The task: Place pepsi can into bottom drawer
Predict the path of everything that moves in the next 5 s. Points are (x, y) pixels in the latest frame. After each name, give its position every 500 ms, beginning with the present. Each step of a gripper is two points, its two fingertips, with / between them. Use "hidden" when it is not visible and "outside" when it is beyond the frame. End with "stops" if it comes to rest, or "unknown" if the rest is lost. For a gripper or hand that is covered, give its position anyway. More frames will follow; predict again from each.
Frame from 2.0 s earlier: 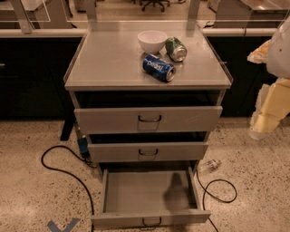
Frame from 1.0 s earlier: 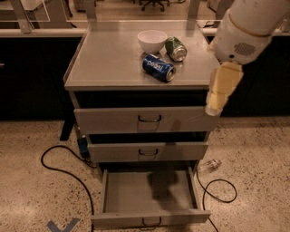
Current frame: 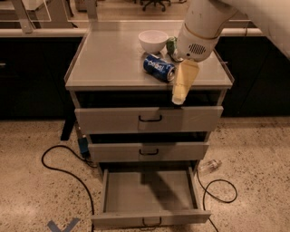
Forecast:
blue pepsi can: (159, 68) (159, 68) (159, 68) (159, 68) (159, 68) (159, 68) (159, 68) (159, 69) (159, 69) (163, 66) (178, 57)
yellow-fingered robot gripper: (177, 101)/(178, 49) (172, 96)/(173, 52) (165, 92)/(166, 56) (163, 91)/(164, 56) (155, 87)/(156, 55) (153, 84)/(156, 52) (153, 82)/(155, 53) (152, 78)/(154, 57) (151, 75)/(153, 58) (156, 72)/(157, 55) (169, 64)/(171, 45)

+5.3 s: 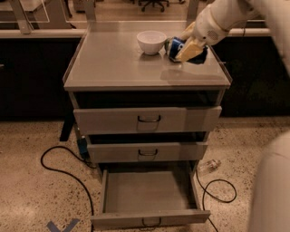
blue pepsi can: (188, 51) (192, 46) (197, 49) (203, 57) (208, 64) (204, 77) (195, 108) (195, 143) (195, 155) (192, 186) (189, 214)
yellow-fingered robot gripper: (179, 59)/(181, 38) (182, 55)/(185, 32) (186, 59)/(190, 34) (190, 68)/(196, 39) (194, 76)/(201, 45) (190, 88)/(196, 58) (181, 118)/(187, 90) (183, 153)/(189, 125) (182, 165)/(188, 137) (181, 197)/(187, 169) (179, 220)/(185, 200)

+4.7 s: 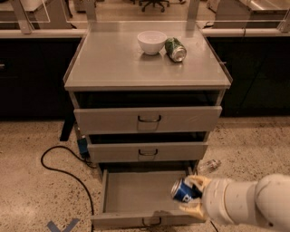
blue pepsi can: (191, 196) (187, 222) (186, 230) (171, 214) (163, 208) (159, 206) (159, 200) (159, 201) (159, 201) (154, 195) (151, 190)
yellow-fingered robot gripper: (181, 207)/(187, 179) (178, 226)/(185, 210) (177, 230)/(184, 220) (162, 219)/(169, 200) (153, 215)/(160, 193) (149, 212)/(157, 192) (150, 205)/(156, 187) (150, 206)/(157, 188) (150, 206)/(157, 188) (146, 200)/(152, 184) (144, 195)/(150, 180)

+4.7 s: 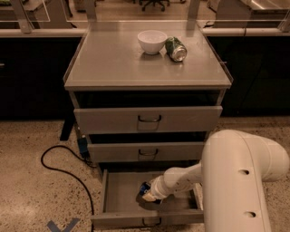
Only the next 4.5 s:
blue pepsi can: (151, 193) (152, 189) (152, 187) (152, 187) (152, 191) (151, 194) (151, 195) (150, 196) (150, 198) (149, 200)
yellow-fingered robot gripper: (144, 198)/(150, 183) (144, 193)/(150, 179) (145, 191)/(150, 179) (146, 191)/(151, 180) (145, 195)/(150, 184) (145, 199)/(150, 187) (145, 199)/(150, 187) (145, 200)/(150, 187) (143, 205)/(149, 186) (142, 209)/(149, 185)

